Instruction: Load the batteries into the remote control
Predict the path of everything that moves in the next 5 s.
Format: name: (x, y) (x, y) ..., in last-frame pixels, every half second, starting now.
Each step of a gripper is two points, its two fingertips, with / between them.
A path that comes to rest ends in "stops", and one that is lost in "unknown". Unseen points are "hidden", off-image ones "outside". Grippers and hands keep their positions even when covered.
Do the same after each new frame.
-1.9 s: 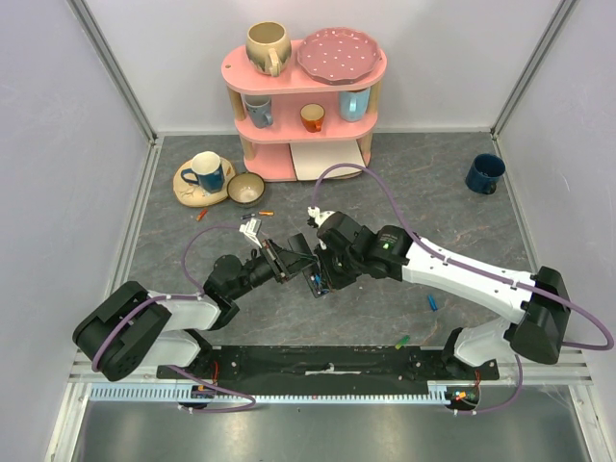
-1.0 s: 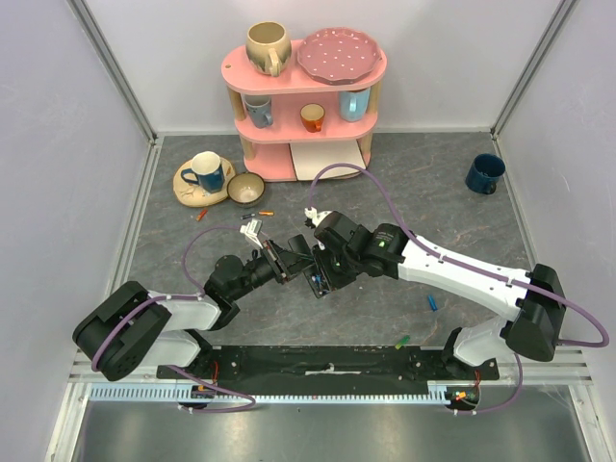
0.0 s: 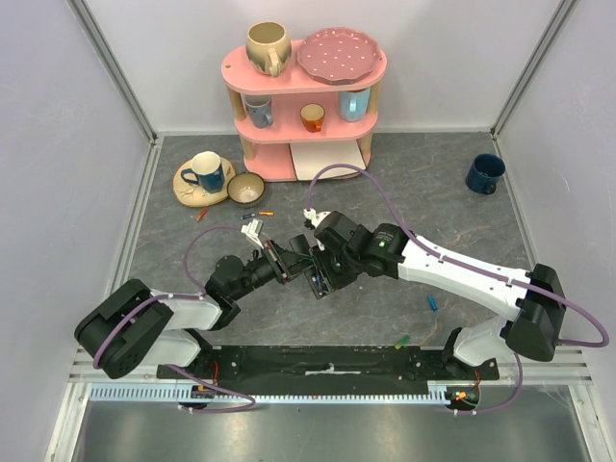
robot's right gripper: (323, 286)/(329, 283) (321, 288)/(331, 282) (320, 288)/(331, 281) (317, 288)/(329, 281) (314, 277)/(327, 270) (327, 269)/(346, 260) (322, 291)/(336, 283) (320, 295)/(330, 289) (320, 291)/(328, 287) stops

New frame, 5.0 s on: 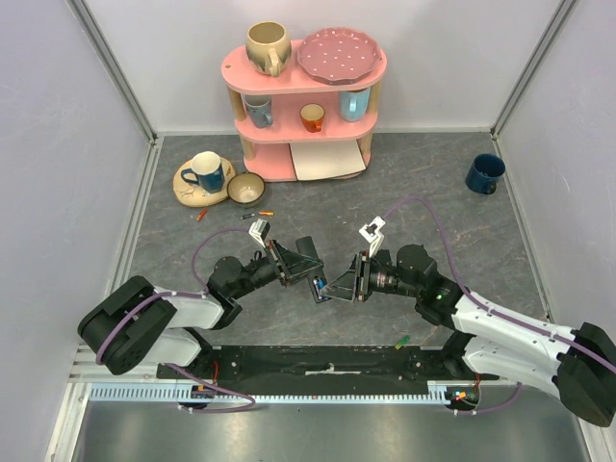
black remote control: (313, 269) (313, 269) (312, 268) (312, 269) (315, 271) (317, 276) (319, 275) (320, 274) (319, 259) (297, 259) (286, 274)
blue battery: (322, 288) (322, 288) (322, 287) (321, 287) (323, 291) (325, 296) (326, 296) (328, 296) (328, 279) (307, 278) (297, 293)
blue battery: (318, 290) (318, 289) (317, 288) (317, 289) (319, 292) (320, 297) (322, 297) (323, 297) (323, 280) (302, 279) (293, 295)
robot's left gripper: (323, 263)/(322, 261) (322, 262)/(322, 261) (322, 262)/(322, 260) (322, 262)/(322, 261) (325, 265)/(325, 263) (327, 269)/(327, 267) (328, 270)/(328, 269) (330, 269)/(330, 268) (330, 255)/(330, 254) (305, 248)/(306, 247) (294, 266)/(295, 266)
robot's right gripper: (321, 291)/(324, 290) (320, 290)/(323, 289) (319, 289)/(321, 289) (319, 289)/(321, 288) (320, 288)/(321, 288) (319, 285)/(322, 285) (317, 284)/(322, 282) (317, 290)/(319, 288) (318, 281)/(328, 274) (366, 254)/(389, 248) (376, 260)/(399, 256)

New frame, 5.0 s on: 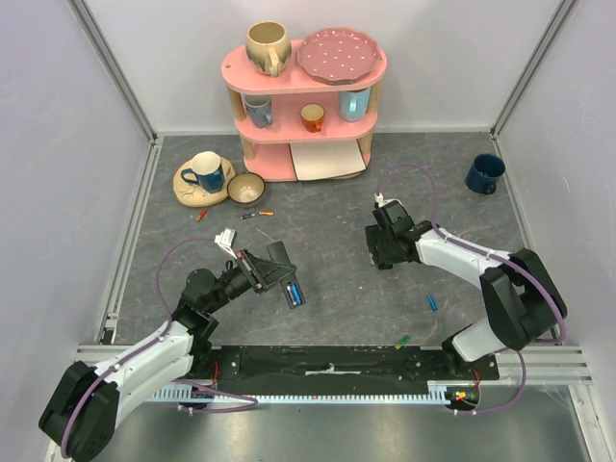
black remote control: (286, 274) (286, 276) (287, 277) (289, 275) (293, 265) (299, 256) (301, 252) (303, 255) (304, 258) stops
blue battery: (297, 293) (297, 294) (297, 295) (300, 292) (305, 283) (311, 273) (313, 270) (314, 272) hidden hidden hidden
blue battery: (293, 295) (293, 296) (294, 297) (295, 294) (300, 285) (306, 275) (308, 271) (309, 274) (310, 276) hidden hidden
black battery cover: (384, 259) (384, 259) (384, 259) (380, 256) (365, 269) (348, 281) (334, 285) (325, 283) (320, 282) stops
robot's left gripper: (294, 267)/(295, 266) (295, 269)/(295, 267) (295, 270)/(296, 269) (297, 268)/(298, 267) (302, 258)/(302, 257) (306, 247)/(307, 246) (308, 244)/(308, 243) (311, 247)/(312, 246) (314, 250)/(314, 248) stops
robot's right gripper: (375, 261)/(397, 257) (376, 260)/(393, 257) (378, 259)/(390, 258) (376, 257)/(387, 256) (361, 266)/(372, 262) (342, 278)/(353, 272) (327, 277)/(338, 270) (322, 280)/(333, 272) (319, 280)/(329, 273) (317, 280)/(328, 272) (313, 279)/(323, 272)

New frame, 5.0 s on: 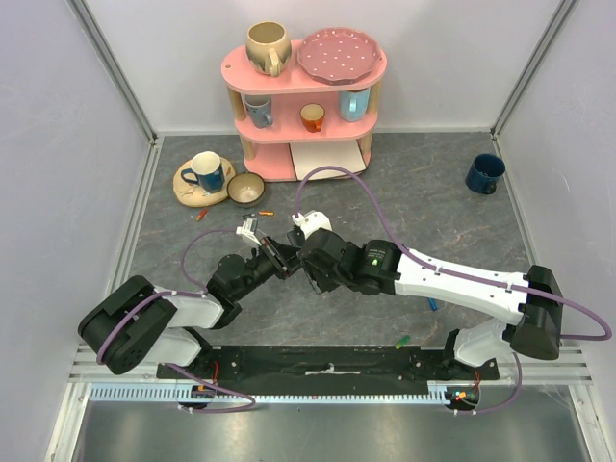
robot's left gripper: (315, 251)/(316, 250) (314, 250)/(314, 249) (313, 251)/(314, 249) (313, 251)/(314, 249) (313, 253)/(314, 251) (313, 255)/(314, 253) (313, 256)/(314, 255) (315, 258)/(316, 256) (319, 261)/(320, 259) stops

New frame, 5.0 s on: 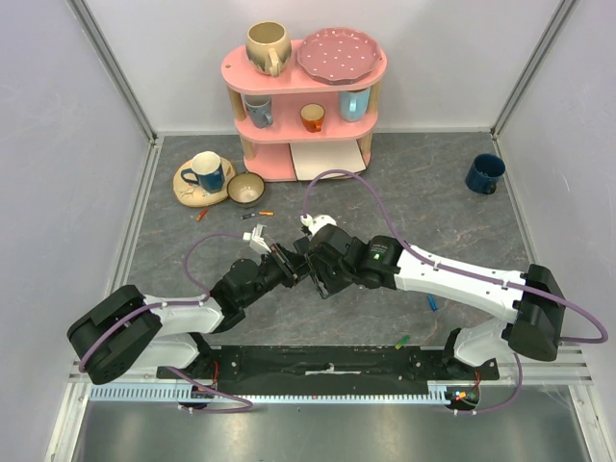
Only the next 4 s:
black remote control: (313, 268) (315, 267) (322, 265) (324, 262) (311, 253) (292, 244) (296, 236) stops
black battery cover: (323, 286) (325, 286) (331, 286) (333, 282) (318, 272) hidden hidden hidden hidden
robot's left gripper: (323, 261)/(324, 260) (324, 261)/(325, 259) (333, 258)/(334, 257) (332, 255)/(334, 254) (313, 248)/(317, 247) (287, 244)/(291, 244) (292, 237)/(296, 238) (290, 239)/(300, 242) (296, 240)/(310, 244)
robot's right gripper: (320, 284)/(331, 278) (321, 284)/(332, 278) (320, 283)/(335, 273) (325, 278)/(342, 266) (334, 277)/(352, 266) (356, 279)/(373, 269) (360, 279)/(377, 270) (364, 276)/(382, 267) (366, 275)/(384, 267)

